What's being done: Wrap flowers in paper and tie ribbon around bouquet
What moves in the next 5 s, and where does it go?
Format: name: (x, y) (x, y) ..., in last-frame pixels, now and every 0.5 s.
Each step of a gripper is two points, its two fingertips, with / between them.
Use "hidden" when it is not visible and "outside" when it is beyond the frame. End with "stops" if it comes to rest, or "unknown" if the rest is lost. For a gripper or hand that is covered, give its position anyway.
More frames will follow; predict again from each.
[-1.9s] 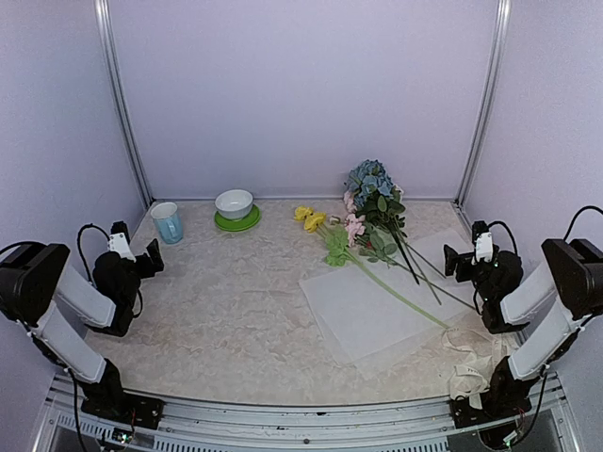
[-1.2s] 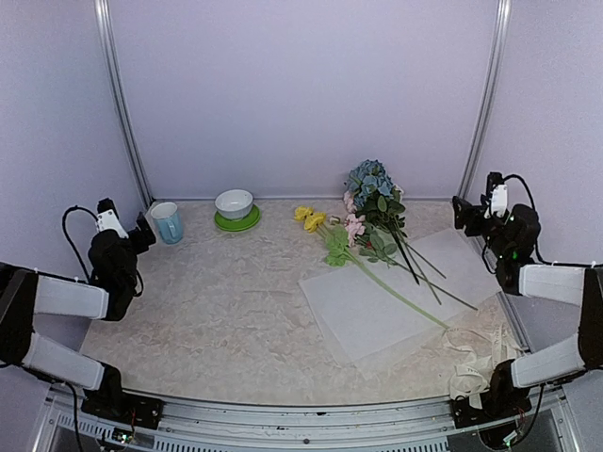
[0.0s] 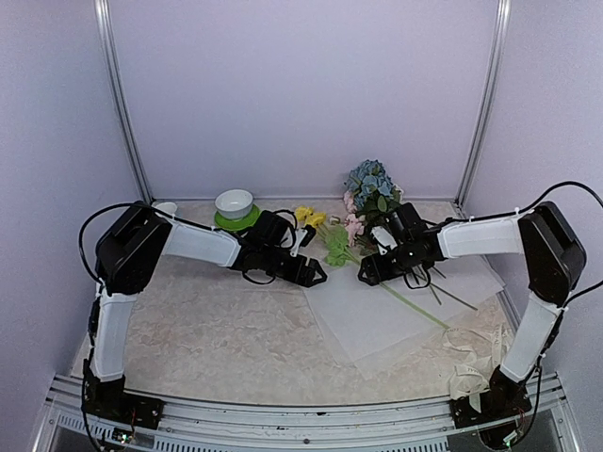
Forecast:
white wrapping paper: (396, 297) (383, 299) (371, 302) (334, 292) (298, 232) (293, 246) (291, 270) (288, 288) (289, 289) stops
yellow flower stem: (352, 257) (360, 250) (367, 242) (369, 236) (360, 240) stops
robot's left gripper: (305, 273)/(326, 280) (315, 288)/(324, 293) (310, 298)/(310, 298) (270, 239)/(270, 239) (248, 157)/(248, 157) (205, 188)/(205, 188) (195, 263)/(195, 263) (193, 271)/(193, 271) (196, 276)/(196, 276) (198, 274)/(198, 274) (200, 273)/(200, 273)
robot's right gripper: (359, 278)/(380, 271) (367, 281)/(380, 276) (379, 273)/(385, 271) (393, 255)/(399, 253) (381, 227)/(409, 218) (387, 208)/(412, 201) (395, 228)/(415, 225) (373, 279)/(389, 279) (323, 290)/(338, 278) (236, 362)/(237, 318) (213, 375)/(208, 332)

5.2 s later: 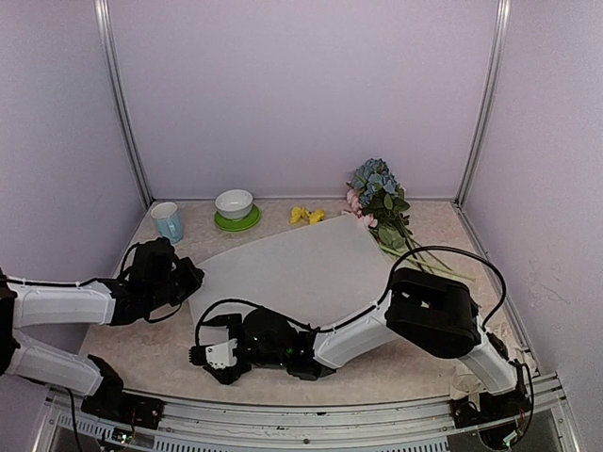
white wrapping paper: (294, 287) (300, 284) (300, 282) (300, 282) (301, 290) (304, 305) (306, 319) (304, 328) (299, 326) (287, 311) (275, 295)
robot's left gripper: (202, 273)/(202, 273) (206, 270)/(206, 270) (207, 273)/(207, 273) (205, 275)/(205, 275) (203, 281)/(207, 277) (201, 264)/(215, 261) (227, 247)/(238, 265) (258, 301)/(267, 333) (264, 311)/(266, 315) (224, 271)/(224, 271) (172, 277)/(172, 277)
robot's right gripper: (207, 365)/(204, 324) (234, 349)/(236, 322) (226, 345)/(229, 319) (217, 335)/(221, 315) (232, 329)/(232, 328) (250, 306)/(250, 306) (271, 308)/(271, 308) (277, 298)/(277, 298) (278, 294)/(278, 294) (319, 238)/(334, 199) (375, 215)/(407, 205)

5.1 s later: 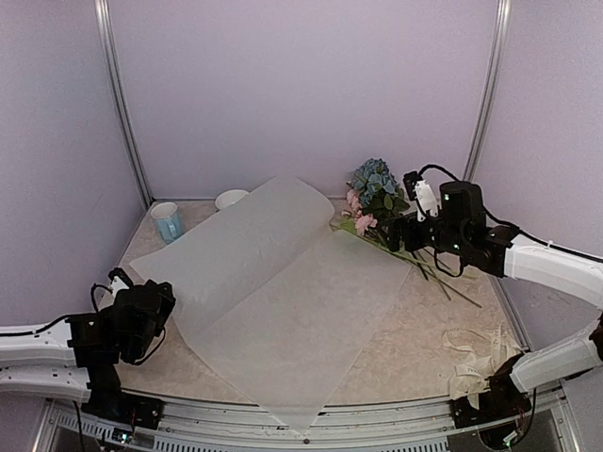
white wrapping paper: (273, 292) (269, 301) (265, 311) (264, 310) (264, 308) (264, 307) (269, 314) (268, 314) (267, 315) (267, 321) (271, 321)
robot's left gripper: (168, 285)/(168, 285) (162, 311)/(162, 311) (159, 321)/(159, 321) (153, 313)/(153, 313) (139, 301)/(160, 279) (161, 272)/(189, 258) (214, 286)/(242, 287) (222, 285)/(249, 288) (222, 285)/(250, 288) (231, 287)/(259, 294) (246, 287)/(273, 296)
robot's right gripper: (377, 226)/(410, 216) (373, 267)/(404, 257) (365, 281)/(392, 269) (368, 232)/(391, 223) (367, 274)/(385, 265) (375, 287)/(395, 277) (381, 286)/(404, 276) (350, 264)/(371, 253) (336, 269)/(348, 262) (351, 273)/(352, 273) (372, 265)/(380, 262)

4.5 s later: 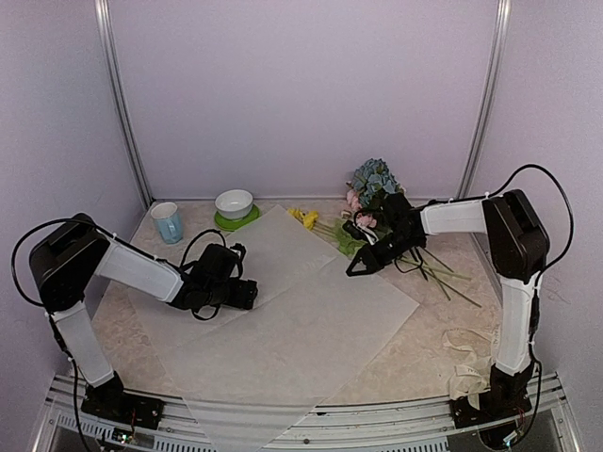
yellow flower stem: (355, 242) (357, 240) (358, 238) (360, 236) (369, 232) (367, 229) (321, 185) (292, 197) (279, 257) (282, 264) (282, 264)
robot's left gripper: (229, 287)/(257, 293) (246, 287)/(273, 296) (243, 263)/(275, 272) (231, 274)/(262, 281) (231, 274)/(262, 281) (230, 265)/(262, 272) (242, 227)/(271, 233) (231, 242)/(257, 240) (212, 260)/(241, 256) (207, 260)/(236, 257) (211, 259)/(241, 258)
robot's right gripper: (349, 273)/(350, 273) (370, 269)/(377, 266) (391, 260)/(406, 251) (395, 258)/(398, 255) (400, 249)/(402, 247) (395, 251)/(396, 251) (349, 220)/(349, 220) (288, 237)/(289, 237) (276, 285)/(277, 285) (294, 241)/(318, 249) (406, 223)/(426, 224)

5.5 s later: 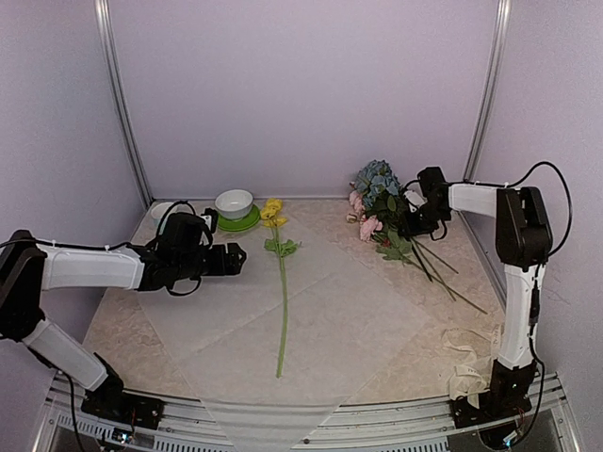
blue hydrangea stem: (386, 202) (401, 187) (399, 144) (296, 208) (263, 235) (243, 245) stops
pink double-bloom flower stem: (385, 218) (385, 218) (385, 218) (385, 218) (385, 218) (385, 218) (385, 218) (385, 218) (385, 218) (397, 213) (402, 191)
pale peach rose stem: (408, 224) (408, 224) (408, 224) (408, 224) (408, 224) (408, 224) (408, 224) (408, 224) (408, 224) (415, 224) (425, 224)
robot's left gripper: (214, 257)/(245, 255) (217, 254)/(248, 254) (217, 251)/(249, 251) (207, 255)/(239, 255) (204, 258)/(237, 257) (202, 258)/(235, 258) (202, 261)/(235, 262) (202, 261)/(236, 262) (209, 259)/(243, 261) stops
robot's right gripper: (400, 233)/(412, 231) (424, 220)/(425, 220) (384, 187)/(385, 187) (275, 253)/(276, 253) (262, 265)/(265, 267) (284, 233)/(300, 235) (409, 225)/(430, 227) (424, 234)/(434, 232) (430, 254)/(441, 251) (435, 253)/(437, 252) (449, 215)/(450, 215)

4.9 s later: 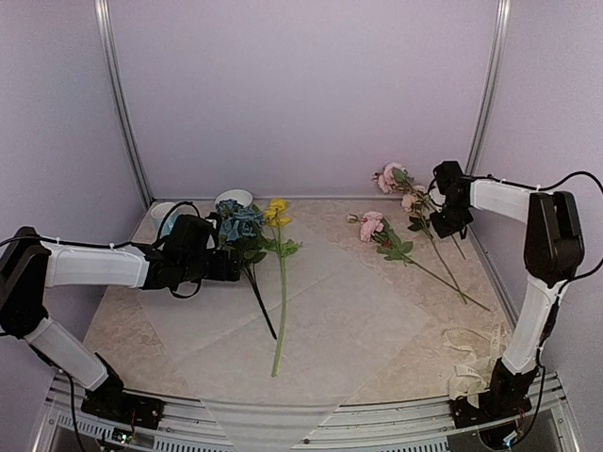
pink double-bloom flower stem: (412, 195) (351, 171) (275, 230) (274, 246) stops
pale peach rose stem: (425, 224) (425, 224) (425, 224) (425, 224) (425, 224) (425, 224) (430, 221) (395, 217) (307, 213) (292, 244) (304, 256)
robot's right gripper: (447, 230)/(448, 229) (365, 238)/(365, 238) (270, 291)/(271, 291) (266, 289)/(277, 294) (368, 190)/(401, 193) (428, 243)/(449, 242) (438, 250)/(440, 250) (438, 193)/(438, 193) (301, 238)/(302, 238) (277, 270)/(284, 276) (331, 208)/(355, 210)

